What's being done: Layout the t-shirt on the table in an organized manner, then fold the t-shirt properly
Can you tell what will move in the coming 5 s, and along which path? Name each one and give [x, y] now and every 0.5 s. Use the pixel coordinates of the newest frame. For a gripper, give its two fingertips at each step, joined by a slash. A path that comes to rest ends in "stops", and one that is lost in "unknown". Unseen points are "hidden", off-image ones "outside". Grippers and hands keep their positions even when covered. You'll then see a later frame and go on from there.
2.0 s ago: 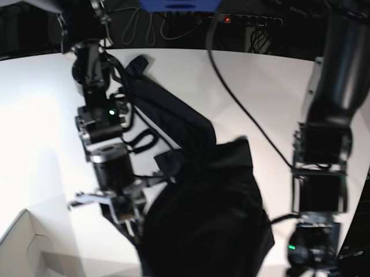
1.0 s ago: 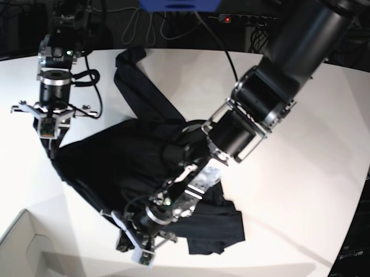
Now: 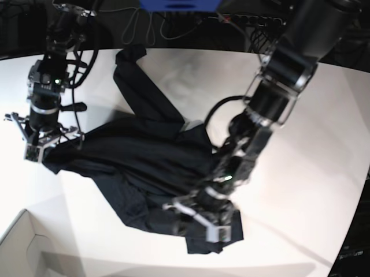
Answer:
black long-sleeved t-shirt: [154, 164] [155, 162] [153, 162] [153, 162] [153, 162] [135, 171] [134, 167] [132, 167] [132, 167] [134, 167] [141, 162]
robot's left gripper: [183, 238]/[164, 236] [268, 191]/[252, 195] [303, 148]/[289, 153] [311, 138]/[297, 145] [311, 139]/[297, 145] [311, 138]/[297, 144] [311, 136]/[296, 142] [311, 141]/[296, 147] [329, 121]/[316, 129] [340, 111]/[328, 120] [346, 110]/[334, 120]
robot's right gripper: [39, 153]/[38, 153] [35, 158]/[16, 151] [120, 183]/[101, 186] [116, 168]/[101, 172] [99, 189]/[97, 189] [34, 236]/[32, 236] [46, 223]/[26, 223] [162, 159]/[140, 170] [203, 133]/[186, 150] [192, 141]/[191, 142] [229, 171]/[228, 172]

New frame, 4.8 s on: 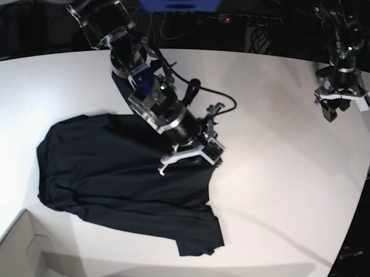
black long-sleeved t-shirt: [136, 166] [147, 155] [148, 152] [149, 150] [149, 149] [150, 149] [172, 154] [188, 148] [199, 142] [199, 142] [186, 143]
robot's left gripper: [340, 111]/[328, 120] [353, 109]/[342, 119] [353, 116]/[341, 125] [243, 156]/[226, 157] [192, 156]/[176, 159] [179, 166]/[179, 166] [307, 177]/[307, 177] [359, 148]/[358, 148] [352, 114]/[346, 121] [366, 100]/[358, 111] [368, 132]/[360, 144]
robot's right gripper: [213, 163]/[212, 164] [163, 210]/[162, 211] [104, 187]/[102, 188] [103, 175]/[85, 180] [94, 152]/[75, 158] [71, 144]/[52, 148] [90, 144]/[71, 148] [113, 144]/[94, 150] [150, 159]/[131, 169] [175, 185]/[157, 198] [134, 181]/[115, 189]

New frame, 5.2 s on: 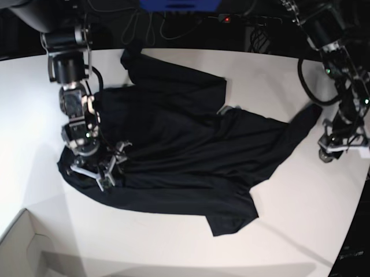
black long-sleeved t-shirt: [176, 143] [176, 143] [176, 143] [176, 143] [165, 141] [165, 141] [164, 141] [164, 141] [164, 137] [179, 128] [182, 126]
robot's left gripper: [338, 146]/[329, 157] [285, 171]/[273, 180] [272, 179]/[260, 186] [262, 198]/[262, 199] [175, 178]/[173, 177] [186, 142]/[175, 136] [260, 163]/[229, 164] [259, 158]/[245, 160] [278, 130]/[277, 130] [304, 88]/[304, 89] [317, 104]/[303, 117]
robot's right gripper: [121, 172]/[103, 180] [126, 163]/[105, 174] [116, 151]/[96, 162] [102, 151]/[81, 160] [87, 148]/[65, 155] [84, 146]/[63, 152] [87, 145]/[65, 152] [87, 145]/[65, 151] [92, 146]/[71, 152] [110, 145]/[89, 153] [111, 143]/[90, 151]

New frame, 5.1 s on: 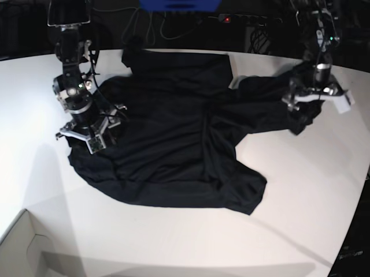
black long-sleeved t-shirt: [182, 126] [182, 126] [182, 126] [182, 126] [182, 126] [182, 127] [183, 127] [185, 128] [194, 131] [202, 134] [202, 134]
robot's left gripper: [307, 121]/[292, 134] [245, 146]/[228, 154] [235, 155]/[231, 157] [258, 164]/[258, 164] [242, 152]/[230, 158] [234, 157]/[233, 158] [232, 160]/[232, 160] [276, 172]/[276, 172] [330, 212]/[330, 212] [339, 180]/[325, 192] [331, 108]/[321, 118]
robot's right gripper: [111, 142]/[90, 151] [110, 136]/[89, 144] [105, 135]/[84, 143] [105, 135]/[84, 143] [106, 131]/[85, 139] [106, 130]/[85, 138] [105, 129]/[85, 137] [105, 129]/[85, 138] [105, 129]/[85, 137] [106, 127]/[85, 135] [148, 161]/[141, 166]

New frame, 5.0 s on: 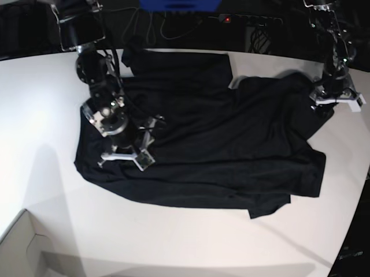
black long-sleeved t-shirt: [202, 134] [202, 134] [189, 139] [175, 143] [171, 145] [182, 141] [189, 138] [195, 137] [201, 136] stops
robot's left gripper: [331, 108]/[321, 118] [345, 92]/[338, 100] [337, 116]/[330, 124] [286, 146]/[278, 151] [303, 134]/[303, 134] [318, 116]/[318, 116] [320, 137]/[320, 137] [326, 118]/[326, 118] [337, 114]/[337, 114] [342, 130]/[342, 130] [344, 115]/[344, 115]
robot's right gripper: [148, 161]/[141, 166] [168, 183]/[167, 183] [104, 200]/[103, 200] [106, 198]/[105, 198] [97, 198]/[96, 198] [96, 201]/[95, 201] [161, 206]/[160, 206] [141, 197]/[140, 197] [113, 203]/[112, 203] [78, 193]/[77, 193] [57, 136]/[57, 136]

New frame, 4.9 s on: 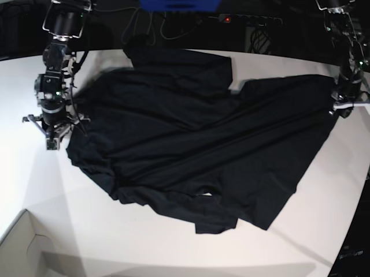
black long-sleeved t-shirt: [201, 136] [201, 136] [201, 136] [201, 136] [201, 137] [198, 140] [196, 140] [195, 140] [193, 140] [189, 140] [185, 140]
robot's left gripper: [343, 118]/[343, 118] [344, 106]/[344, 106] [353, 125]/[352, 125] [349, 130]/[349, 130] [345, 119]/[345, 119] [338, 133]/[338, 133] [286, 172]/[286, 172] [273, 184]/[273, 184] [285, 186]/[285, 186] [296, 202]/[296, 202] [297, 196]/[297, 196]
robot's right gripper: [58, 140]/[57, 140] [55, 149]/[54, 149] [55, 162]/[54, 162] [78, 155]/[78, 155] [80, 161]/[79, 161] [76, 190]/[76, 190] [54, 199]/[53, 199] [83, 157]/[82, 157] [84, 130]/[83, 130] [57, 130]/[56, 130] [58, 150]/[57, 150]

